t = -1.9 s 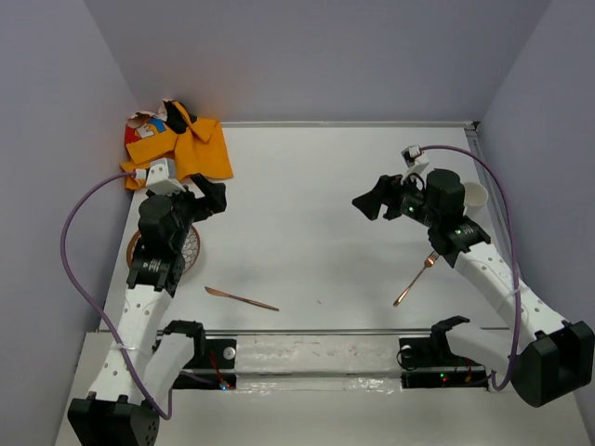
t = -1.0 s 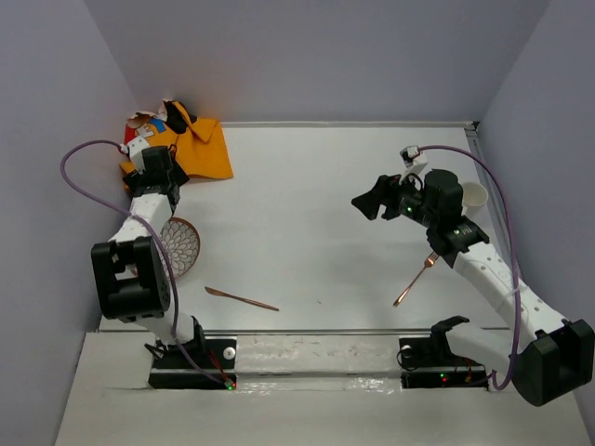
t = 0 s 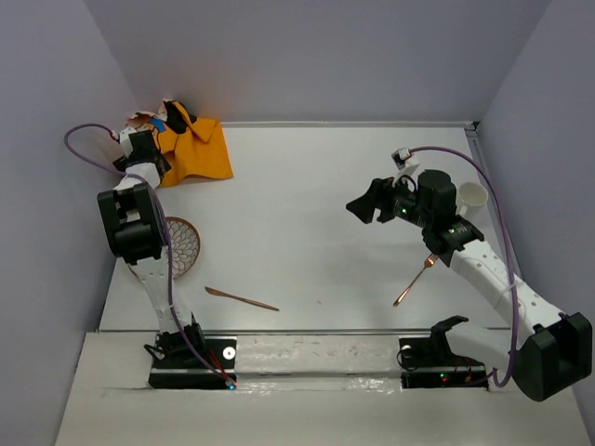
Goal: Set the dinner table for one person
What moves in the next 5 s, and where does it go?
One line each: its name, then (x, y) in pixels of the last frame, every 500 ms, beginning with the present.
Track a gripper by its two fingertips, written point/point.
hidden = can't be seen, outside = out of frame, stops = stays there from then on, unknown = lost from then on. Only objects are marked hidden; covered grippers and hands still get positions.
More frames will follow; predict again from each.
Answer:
orange Mickey Mouse placemat: (178, 146) (179, 146) (206, 153) (259, 164) (263, 169) (263, 169) (263, 169) (275, 180) (281, 187) stops
robot's left gripper: (136, 182)/(156, 169) (146, 172)/(146, 172) (225, 140)/(225, 140) (315, 172)/(335, 162) (265, 159)/(285, 149) (268, 157)/(289, 150) (270, 147)/(291, 142) (262, 150)/(283, 147) (271, 156)/(291, 155) (276, 157)/(297, 159) (273, 156)/(296, 159)
robot's right gripper: (345, 205)/(361, 199) (345, 206)/(360, 201) (343, 208)/(359, 202) (349, 204)/(366, 200) (353, 202)/(362, 201) (313, 206)/(336, 203) (314, 197)/(327, 195) (335, 206)/(335, 206) (342, 228)/(342, 228) stops

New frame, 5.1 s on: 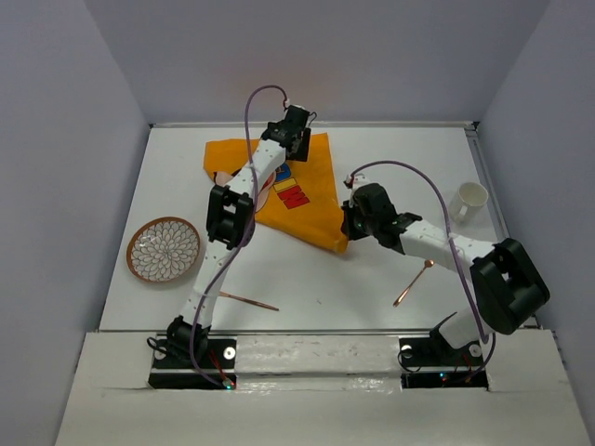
orange Mickey Mouse placemat: (283, 188) (283, 189) (284, 189) (295, 133) (303, 147) (328, 193) (342, 216) stops
robot's left gripper: (273, 154)/(297, 157) (278, 162)/(297, 165) (289, 166)/(289, 166) (286, 100)/(286, 100) (309, 62)/(309, 62) (362, 147)/(395, 159) (310, 125)/(334, 126) (268, 108)/(288, 104) (261, 140)/(282, 136) (272, 184)/(292, 179) (279, 200)/(299, 198)
robot's right gripper: (343, 228)/(343, 228) (343, 228)/(343, 228) (346, 226)/(346, 226) (360, 161)/(360, 161) (375, 167)/(375, 167) (393, 204)/(413, 208) (401, 202)/(401, 202) (373, 184)/(377, 184) (352, 160)/(363, 161) (348, 161)/(360, 162) (354, 164)/(355, 164)

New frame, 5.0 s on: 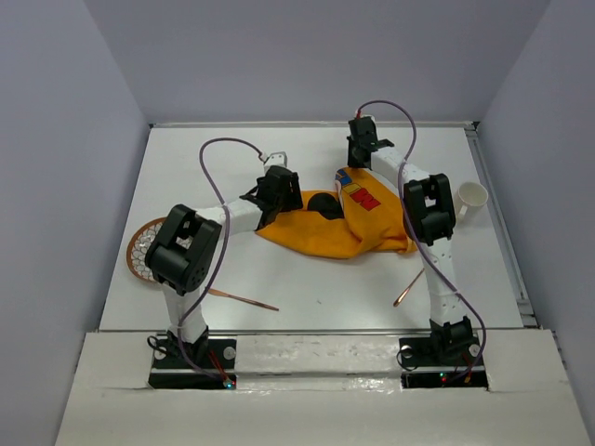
orange Mickey Mouse placemat: (342, 216) (342, 216) (342, 216) (342, 217) (337, 218) (310, 193) (313, 74) (311, 138) (312, 194) (314, 200) (315, 206)
robot's left gripper: (279, 200)/(299, 198) (281, 192)/(300, 191) (286, 191)/(290, 190) (286, 190)/(286, 190) (279, 178)/(279, 178) (242, 117)/(242, 117) (188, 32)/(188, 32) (214, 210)/(214, 210) (218, 230)/(218, 230) (208, 238)/(218, 228) (202, 223)/(215, 212)
robot's right gripper: (354, 164)/(355, 164) (354, 165)/(354, 165) (354, 165)/(354, 165) (354, 165)/(354, 165) (362, 164)/(362, 164) (386, 114)/(386, 114) (433, 41)/(433, 41) (399, 207)/(399, 207) (403, 234)/(403, 234) (417, 229)/(423, 233) (403, 229)/(412, 233)

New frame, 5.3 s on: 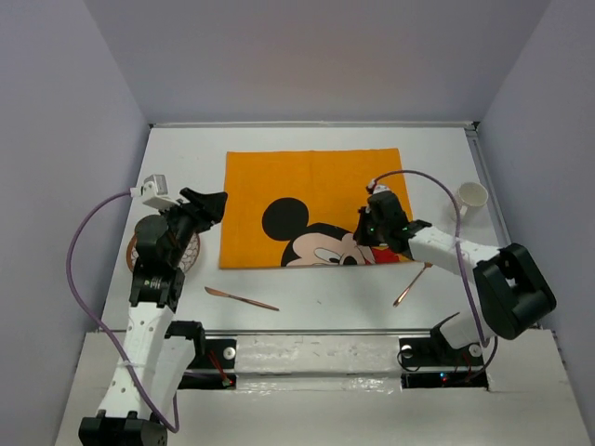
flower-patterned plate: (164, 249) (164, 249) (164, 249) (164, 249) (164, 249) (162, 251) (161, 258) (171, 257) (241, 223) (311, 193) (316, 202)
robot's left gripper: (208, 199)/(224, 192) (202, 202)/(226, 201) (201, 202)/(227, 202) (196, 203)/(223, 200) (166, 182)/(198, 176) (167, 185)/(201, 179) (168, 186)/(201, 180) (166, 185)/(200, 179) (167, 188)/(201, 182) (180, 188)/(214, 185) (184, 188)/(216, 185)
robot's right gripper: (356, 236)/(356, 236) (331, 258)/(331, 258) (335, 257)/(335, 257) (304, 241)/(304, 241) (211, 235)/(227, 231) (184, 251)/(199, 249) (191, 253)/(192, 253) (197, 249)/(197, 249) (263, 190)/(264, 190) (341, 202)/(341, 202) (341, 209)/(341, 210)

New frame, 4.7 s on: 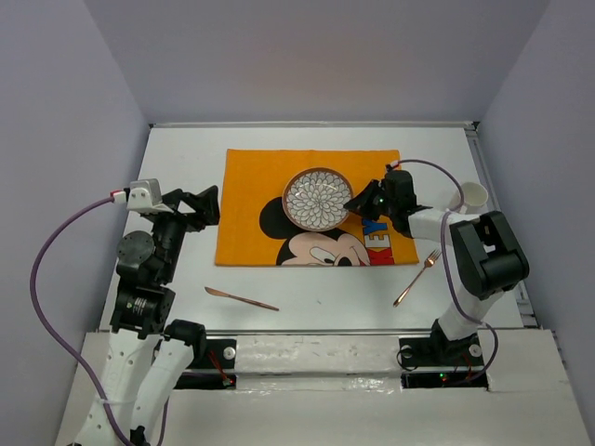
white mug: (468, 202) (468, 202) (468, 202) (468, 202) (468, 202) (455, 189) (418, 159) (391, 156) (383, 157) (388, 157) (388, 157)
robot's left gripper: (182, 188)/(215, 185) (184, 188)/(217, 185) (186, 188)/(219, 186) (194, 189)/(226, 190) (196, 190)/(228, 191) (197, 190)/(229, 191) (197, 190)/(230, 192) (198, 190)/(230, 192) (199, 190)/(231, 193) (199, 190)/(231, 193) (199, 193)/(231, 199)
robot's right gripper: (343, 205)/(344, 205) (339, 207)/(342, 209) (371, 173)/(387, 179) (464, 182)/(481, 194) (462, 184)/(474, 192) (465, 187)/(465, 187) (407, 136)/(407, 136) (382, 147)/(382, 147) (375, 151)/(375, 151) (367, 150)/(392, 145) (402, 193)/(415, 197)

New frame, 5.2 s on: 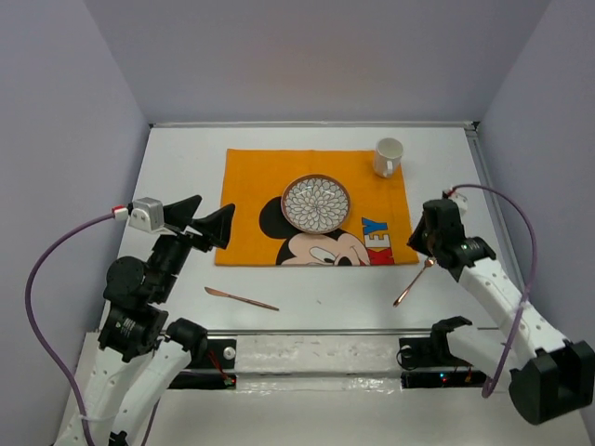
copper fork: (418, 276) (418, 276) (418, 276) (418, 275) (419, 260) (377, 226) (293, 205) (260, 209) (258, 215) (258, 216) hidden
robot's left gripper: (202, 195)/(233, 202) (198, 197)/(229, 205) (188, 200)/(220, 208) (190, 203)/(222, 213) (189, 203)/(221, 213) (188, 201)/(220, 209) (191, 197)/(224, 202) (192, 196)/(225, 201) (193, 196)/(227, 201) (193, 196)/(226, 200) (188, 195)/(222, 198)
robot's right gripper: (412, 238)/(416, 240) (408, 266)/(420, 276) (415, 275)/(423, 281) (413, 277)/(416, 279) (420, 274)/(420, 274) (393, 221)/(393, 221) (281, 195)/(281, 195) (263, 204)/(263, 204) (259, 213)/(259, 213) (252, 215)/(260, 215) (232, 283)/(245, 271)

